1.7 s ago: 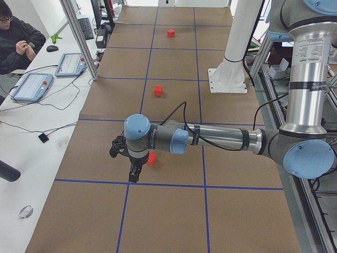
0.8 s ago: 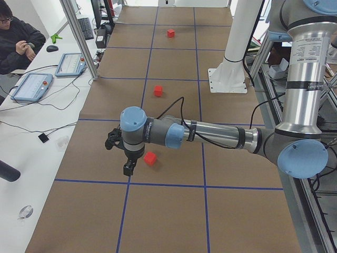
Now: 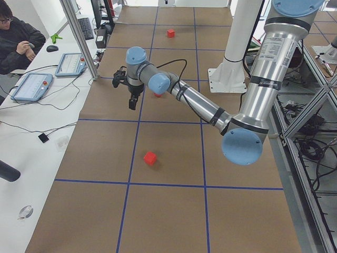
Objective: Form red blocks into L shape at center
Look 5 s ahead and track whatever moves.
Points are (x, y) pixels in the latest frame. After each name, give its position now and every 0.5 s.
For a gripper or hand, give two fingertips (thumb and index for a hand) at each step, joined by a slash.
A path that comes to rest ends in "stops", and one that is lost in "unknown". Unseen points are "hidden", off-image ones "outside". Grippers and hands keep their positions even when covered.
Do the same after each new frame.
red block: (158, 91) (158, 91) (158, 91) (158, 91) (158, 91) (158, 91) (158, 90) (156, 87) (153, 81) (150, 75) (151, 75)
hand on the left: (27, 43)/(29, 45) outside outside outside (31, 40)/(33, 44) (39, 40)/(42, 41) (48, 40)/(51, 38) (48, 36)/(52, 36) (42, 31)/(47, 33) (36, 25)/(41, 31) (31, 23)/(36, 28)
hand on the right: (29, 48)/(27, 48) (32, 48)/(29, 49) (35, 48)/(32, 49) (36, 49)/(32, 52) (34, 49)/(27, 52) (28, 30)/(23, 31) (23, 11)/(19, 10) (21, 5)/(17, 3) (20, 10)/(16, 7) (20, 15)/(15, 11) (22, 14)/(17, 10)
robot's left gripper: (134, 109)/(138, 96) (151, 92)/(153, 82) (151, 92)/(153, 82) (154, 93)/(156, 84) (157, 94)/(159, 84) (158, 95)/(160, 85) (157, 96)/(159, 88) (158, 89)/(158, 84) (154, 78)/(153, 73) stops

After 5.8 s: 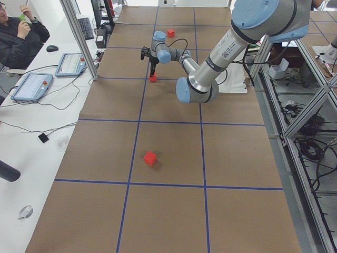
red block: (171, 33) (171, 33) (171, 33) (171, 33) (171, 33) (171, 33) (171, 33) (171, 33) (163, 31) (156, 29) (160, 42)
hand on the left: (24, 22)/(28, 24) (28, 27)/(32, 30) (25, 27)/(28, 29) (18, 24)/(22, 25) (18, 24)/(21, 25) (17, 24)/(21, 26) (19, 25)/(23, 27) (22, 26)/(26, 28) (20, 26)/(24, 28) stops
hand on the right: (25, 12)/(21, 7) (24, 11)/(20, 6) (23, 11)/(19, 6) (22, 11)/(18, 6) (22, 14)/(18, 10) (22, 16)/(18, 13) (23, 17)/(19, 14) (24, 17)/(19, 15) (23, 18)/(19, 15) stops
robot's left gripper: (151, 77)/(152, 69) (141, 68)/(141, 58) (132, 74)/(132, 63) (128, 87)/(129, 75) (127, 92)/(128, 79) (127, 92)/(129, 80) (127, 93)/(128, 81) (127, 94)/(128, 81) (127, 94)/(129, 81) (127, 98)/(129, 86) (124, 117)/(129, 104)
robot's right gripper: (166, 4)/(164, 0) (165, 6)/(163, 2) (168, 12)/(164, 8) (170, 25)/(166, 22) (173, 31)/(168, 28) (175, 32)/(169, 29) (175, 34)/(170, 31) (174, 34)/(171, 32) (171, 31)/(168, 29) (159, 30)/(157, 28) (157, 44)/(155, 41)

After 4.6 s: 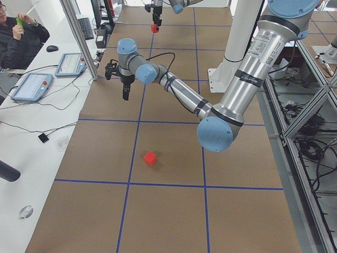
red block: (155, 28) (161, 44) (167, 60) (167, 67) (165, 73) (163, 73) (161, 74) (160, 74) stops
hand on the left: (18, 26)/(22, 28) (19, 28)/(23, 30) (20, 30)/(24, 32) (23, 33)/(28, 36) (27, 37)/(32, 41) (20, 30)/(24, 33) (16, 25)/(20, 27) (16, 24)/(20, 26) (16, 25)/(21, 27) (17, 26)/(21, 28) (19, 29)/(24, 31)
robot's left gripper: (126, 100)/(129, 88) (124, 119)/(129, 106) (125, 124)/(130, 112) stops
robot's right gripper: (157, 30)/(155, 28) (158, 47)/(157, 44) (168, 63)/(168, 60) (169, 74)/(169, 70) (166, 76)/(166, 71) (163, 76)/(163, 72) (162, 77)/(162, 73) (162, 78)/(162, 73) stops

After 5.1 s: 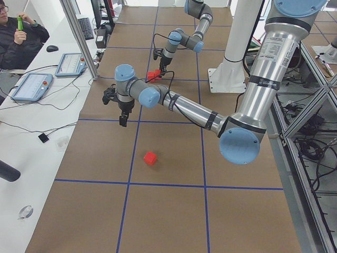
hand on the left: (19, 30)/(25, 32) (15, 26)/(19, 28) (15, 27)/(20, 29) (15, 27)/(20, 29) (14, 27)/(19, 29) (14, 28)/(18, 30) (15, 31)/(20, 33) (18, 36)/(23, 38) (21, 40)/(26, 42) (21, 36)/(26, 39) (21, 32)/(25, 35)
hand on the right: (23, 19)/(17, 15) (23, 21)/(18, 18) (22, 21)/(16, 18) (21, 21)/(16, 18) (21, 21)/(16, 18) (21, 22)/(15, 19) (21, 25)/(16, 24) (22, 29)/(17, 30) (23, 33)/(18, 35) (23, 22)/(21, 20) (23, 11)/(24, 3)
robot's left gripper: (125, 126)/(130, 113) (125, 126)/(129, 113) (125, 126)/(129, 113) (125, 126)/(129, 113) (125, 126)/(129, 113) (125, 126)/(129, 113) (125, 126)/(129, 113) (125, 127)/(130, 114) (131, 137)/(135, 123) (142, 152)/(148, 138) (147, 160)/(154, 146)
robot's right gripper: (160, 77)/(159, 73) (159, 77)/(159, 72) (159, 77)/(158, 72) (159, 77)/(158, 72) (158, 77)/(158, 72) (159, 77)/(158, 72) (158, 77)/(158, 70) (156, 75)/(155, 67) (152, 63)/(152, 56) (150, 52)/(150, 46) (150, 51)/(149, 45)

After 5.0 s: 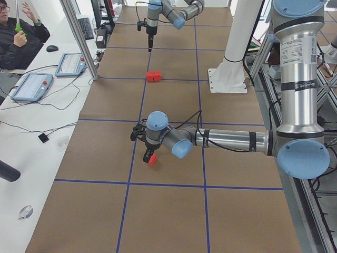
red block: (150, 158) (150, 158) (150, 158) (150, 158) (150, 159) (150, 159) (150, 158) (149, 157) (148, 155) (143, 145) (136, 131)
hand on the left: (21, 32)/(25, 35) (18, 31)/(24, 35) (15, 31)/(23, 34) (13, 30)/(22, 33) (15, 28)/(19, 29) (16, 28)/(21, 30) (16, 28)/(21, 30) (16, 28)/(20, 29) (16, 28)/(20, 27) (18, 28)/(21, 28) (20, 29)/(24, 29)
hand on the right: (23, 11)/(24, 3) (23, 11)/(22, 5) (23, 12)/(20, 6) (23, 13)/(18, 8) (23, 14)/(19, 10) (23, 13)/(20, 7) (23, 13)/(20, 7) (23, 14)/(19, 8) (22, 14)/(18, 10) (21, 15)/(17, 11) (20, 16)/(16, 11)
robot's left gripper: (147, 160)/(154, 146) (147, 160)/(155, 147) (150, 159)/(158, 147) (150, 162)/(158, 150) (147, 165)/(155, 153) (146, 165)/(154, 153) (149, 164)/(157, 152) (150, 166)/(157, 155) (150, 162)/(155, 155) (141, 150)/(146, 143) (129, 130)/(135, 124)

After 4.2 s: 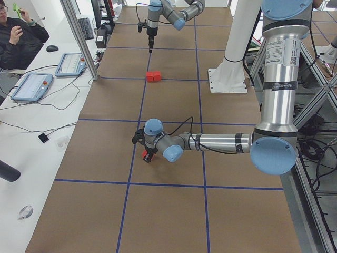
red block: (147, 155) (140, 140) (134, 126) (127, 111) (132, 101) (136, 91) (140, 87) (143, 84) (146, 83) (148, 81) (150, 81)
hand on the left: (16, 28)/(20, 27) (18, 28)/(22, 28) (20, 29)/(24, 29) (22, 30)/(26, 30) (25, 32)/(30, 34) (28, 35)/(33, 37) stops
robot's left gripper: (148, 159)/(153, 152) (137, 145)/(142, 138) (126, 125)/(133, 119) (128, 115)/(135, 111) (130, 108)/(137, 104) (134, 94)/(141, 91) (136, 90)/(144, 88) (143, 85)/(150, 84) (144, 85)/(151, 85) (146, 84)/(153, 83) (147, 84)/(154, 83)
robot's right gripper: (150, 52)/(150, 46) (150, 52)/(150, 46) (150, 52)/(149, 45) (149, 51)/(149, 45) (147, 48)/(147, 42) (144, 35)/(145, 30) (144, 22)/(145, 18) (146, 18)/(146, 14) stops

